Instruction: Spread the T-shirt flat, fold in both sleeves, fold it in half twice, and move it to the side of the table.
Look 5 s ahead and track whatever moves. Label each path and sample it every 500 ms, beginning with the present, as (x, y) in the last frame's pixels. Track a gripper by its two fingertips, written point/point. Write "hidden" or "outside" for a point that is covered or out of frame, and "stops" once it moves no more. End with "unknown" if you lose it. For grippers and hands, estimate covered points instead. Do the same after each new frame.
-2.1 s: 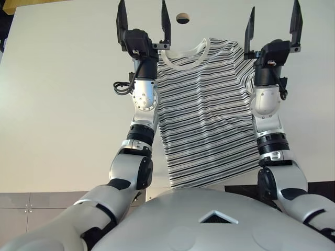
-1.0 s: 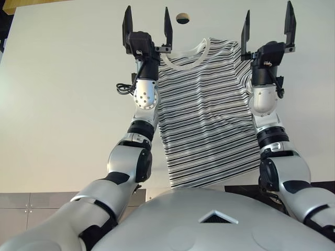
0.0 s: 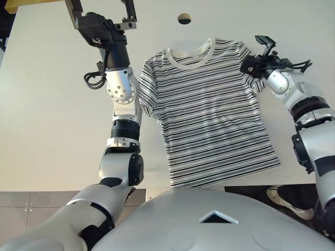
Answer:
black and white striped T-shirt: (207, 112) (220, 107) (219, 107) (213, 106) (206, 105) (199, 104) stops
left gripper: (69, 0)/(122, 0) (74, 0)/(122, 0) (180, 62)/(184, 89) (139, 41)/(155, 63) (99, 21)/(126, 36) (58, 0)/(97, 9) (114, 40)/(120, 66) (132, 51)/(131, 74) (132, 60)/(131, 72) (135, 67)/(134, 71) (143, 63)/(143, 68)
right gripper: (255, 36)/(249, 60) (275, 37)/(263, 59) (266, 12)/(239, 43) (261, 18)/(235, 49) (256, 24)/(231, 54) (250, 29)/(227, 60) (260, 22)/(230, 52) (260, 22)/(230, 52) (263, 21)/(231, 51) (270, 18)/(236, 48) (273, 17)/(238, 47)

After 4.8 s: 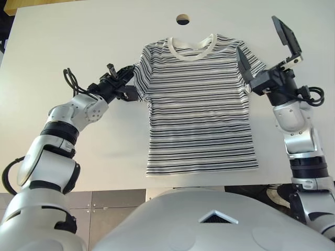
left gripper: (135, 65)/(135, 70) (155, 60)/(156, 65) (172, 38)/(179, 50) (141, 2)/(164, 17) (122, 1)/(148, 14) (131, 8)/(156, 21) (137, 13)/(161, 27) (138, 15)/(162, 29) (140, 18)/(163, 31) (139, 20)/(162, 34) (140, 114)/(144, 131)
right gripper: (273, 16)/(238, 46) (273, 19)/(239, 48) (281, 18)/(250, 45) (290, 29)/(275, 53) (272, 44)/(268, 65) (264, 52)/(263, 65) (254, 57)/(254, 65) (240, 56)/(240, 63) (227, 55)/(225, 61) (228, 40)/(224, 52) (259, 109)/(253, 123)

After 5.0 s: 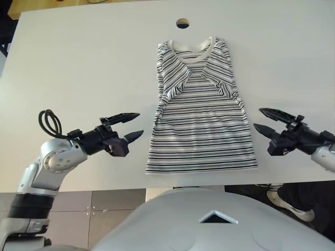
black and white striped T-shirt: (199, 109) (199, 109) (199, 109) (199, 109) (199, 101) (198, 78) (197, 72) (196, 70) (198, 72) (202, 75) (197, 92)
left gripper: (140, 114)/(144, 131) (146, 143)/(144, 159) (158, 152)/(155, 166) (159, 164)/(157, 169) (160, 131)/(158, 136) (154, 66)/(155, 69) (142, 41)/(148, 47) (130, 27)/(141, 37) (111, 16)/(133, 25) (88, 8)/(125, 12) (93, 12)/(129, 17)
right gripper: (259, 109)/(253, 123) (250, 141)/(253, 155) (244, 151)/(250, 164) (244, 160)/(247, 166) (241, 140)/(244, 144) (241, 54)/(240, 59) (245, 28)/(240, 35) (250, 20)/(241, 31) (243, 35)/(236, 49) (228, 66)/(226, 81) (211, 73)/(210, 88)

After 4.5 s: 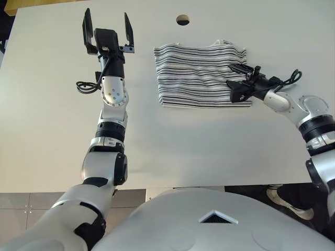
black and white striped T-shirt: (202, 75) (197, 92) (192, 109) (193, 113) (199, 104) (199, 105) (199, 105) (199, 105) (199, 112) (198, 108) (198, 102)
left gripper: (88, 8)/(125, 12) (93, 12)/(129, 17) (97, 15)/(134, 22) (102, 15)/(139, 27) (121, 49)/(145, 68) (156, 110)/(156, 132) (173, 120)/(169, 138) (175, 129)/(171, 135) (172, 139)/(169, 143) (172, 114)/(171, 120) (162, 89)/(168, 101)
right gripper: (228, 66)/(226, 81) (211, 73)/(210, 88) (194, 81)/(194, 96) (190, 75)/(189, 91) (219, 84)/(216, 102) (241, 117)/(242, 137) (228, 116)/(231, 133) (228, 126)/(231, 132) (226, 135)/(230, 140) (229, 116)/(231, 121) (223, 93)/(222, 101)

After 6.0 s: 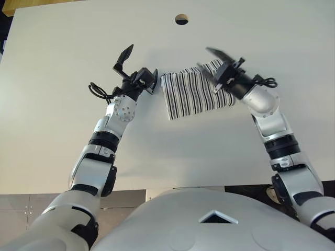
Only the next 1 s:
black and white striped T-shirt: (198, 90) (275, 79) (323, 82)
left gripper: (133, 44)/(157, 68) (119, 33)/(153, 39) (127, 20)/(165, 20)
right gripper: (206, 48)/(197, 63) (283, 63)/(278, 71) (327, 75)/(325, 81)

